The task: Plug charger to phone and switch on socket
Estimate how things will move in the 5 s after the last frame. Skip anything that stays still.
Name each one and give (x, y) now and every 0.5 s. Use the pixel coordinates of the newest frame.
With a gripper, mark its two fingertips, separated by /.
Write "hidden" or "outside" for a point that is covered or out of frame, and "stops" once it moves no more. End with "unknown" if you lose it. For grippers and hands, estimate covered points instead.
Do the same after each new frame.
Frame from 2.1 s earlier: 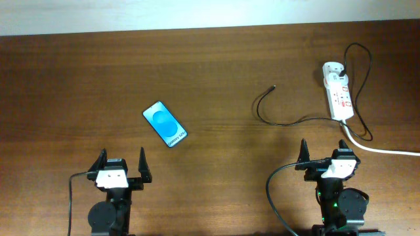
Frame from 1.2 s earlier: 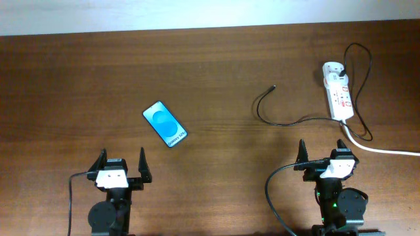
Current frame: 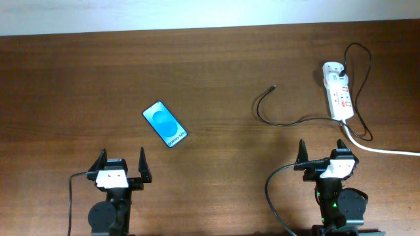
robot's left gripper: (105, 151)/(140, 149) (108, 150)/(143, 149) (106, 155)/(140, 152) (122, 140)/(154, 135) (139, 124)/(169, 111) (149, 117)/(177, 101) (147, 126)/(170, 109) (149, 133)/(171, 116) (152, 136)/(176, 120) (155, 134)/(173, 123) (156, 134)/(175, 123)

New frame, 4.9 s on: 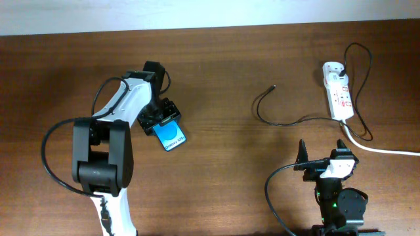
blue-screen smartphone: (165, 128) (168, 130) (171, 133) (175, 135) (182, 133) (188, 134) (190, 133) (197, 133) (200, 133) (205, 132) (211, 130)
robot's left gripper: (157, 134)/(175, 123) (159, 136)/(180, 126) (161, 141)/(182, 131) (164, 148)/(186, 139) (172, 141)/(196, 133) (178, 143)/(201, 134) (180, 141)/(203, 132) (187, 140)/(210, 132) (190, 139)/(213, 130) (190, 139)/(213, 130) (202, 138)/(223, 126)

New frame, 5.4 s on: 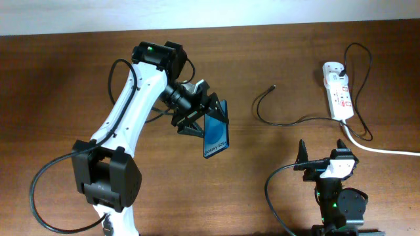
blue-screen smartphone: (216, 128) (213, 125) (209, 123) (210, 128) (219, 127) (219, 127) (218, 127) (219, 125) (221, 117) (215, 104) (213, 99)
robot's left gripper: (206, 136)/(226, 123) (203, 130)/(224, 120) (200, 127)/(221, 119) (200, 133)/(221, 124) (210, 133)/(229, 120) (210, 133)/(229, 120) (209, 133)/(229, 121) (210, 131)/(229, 120) (213, 123)/(230, 109) (204, 109)/(220, 94) (205, 106)/(220, 90)
robot's right gripper: (302, 141)/(338, 140) (302, 141)/(338, 140) (302, 141)/(338, 140) (302, 141)/(338, 140) (302, 141)/(338, 140) (302, 141)/(338, 140) (302, 141)/(338, 140) (302, 141)/(338, 140) (283, 147)/(310, 140) (276, 149)/(287, 146) (213, 131)/(246, 126)

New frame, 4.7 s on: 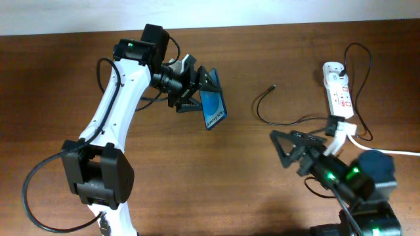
blue-screen smartphone: (213, 99) (213, 99) (213, 99) (211, 98) (213, 93) (206, 100) (197, 111) (187, 127) (179, 132) (186, 128) (192, 125)
robot's left gripper: (204, 106)/(220, 90) (205, 107)/(220, 90) (205, 107)/(220, 91) (204, 107)/(219, 90) (201, 107)/(221, 85) (93, 109)/(132, 107) (141, 147)/(149, 127) (175, 135)/(174, 117) (173, 125)/(172, 120) (173, 124)/(173, 123) (191, 115)/(191, 114)
robot's right gripper: (272, 133)/(290, 132) (197, 119)/(230, 114) (201, 102)/(220, 101) (208, 100)/(213, 101) (210, 99)/(211, 99) (213, 101)/(213, 101) (206, 111)/(206, 111) (191, 126)/(191, 127) (184, 132)/(184, 133) (181, 129)/(185, 142) (256, 116)/(277, 134)

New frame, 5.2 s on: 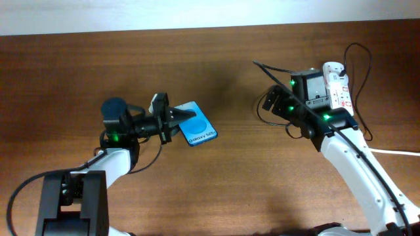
blue-screen smartphone: (195, 124) (194, 124) (192, 123) (190, 120) (187, 108) (184, 105) (189, 106) (191, 105) (192, 105) (185, 103) (179, 100)
black charger cable: (327, 115) (326, 115) (324, 115) (317, 116) (295, 122) (293, 124) (292, 125) (292, 125) (291, 125) stops
robot's left gripper: (195, 116)/(195, 115) (196, 118)/(195, 117) (196, 118)/(195, 117) (190, 109)/(190, 108) (189, 98)/(189, 97) (183, 95)/(183, 94) (190, 97)/(190, 96) (190, 96)/(190, 95) (193, 95)/(193, 94) (182, 91)/(181, 90) (181, 90)/(180, 89)
robot's right gripper: (269, 95)/(298, 109) (259, 90)/(272, 97) (267, 96)/(267, 96) (258, 136)/(258, 136) (209, 151)/(210, 151) (213, 147)/(213, 147) (208, 147)/(209, 147) (207, 148)/(208, 148) (207, 149)/(207, 149) (207, 151)/(207, 151) (200, 146)/(201, 146)

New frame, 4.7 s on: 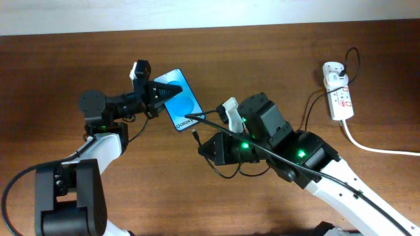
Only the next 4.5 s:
blue-screen smartphone: (179, 100) (179, 100) (180, 100) (180, 99) (182, 103) (185, 109) (185, 107) (183, 102) (200, 104) (230, 107)
black charger cable: (288, 125) (288, 124) (288, 124) (288, 124) (287, 125) (287, 128) (287, 132) (286, 133) (292, 132) (302, 131)
robot's left gripper: (181, 90)/(180, 89) (181, 90)/(180, 89) (181, 89)/(181, 89) (182, 89)/(181, 89) (184, 89)/(184, 89) (189, 100)/(189, 99) (189, 95)/(189, 95) (189, 96)/(189, 96) (194, 92)/(194, 92) (225, 89)/(225, 89)
robot's right gripper: (200, 150)/(200, 150) (200, 146)/(201, 146) (200, 146)/(200, 146) (200, 146)/(200, 146) (200, 146)/(200, 146) (201, 135)/(202, 135) (197, 156)/(210, 150) (197, 146)/(198, 146) (195, 144)/(197, 143) (250, 163)/(287, 145)

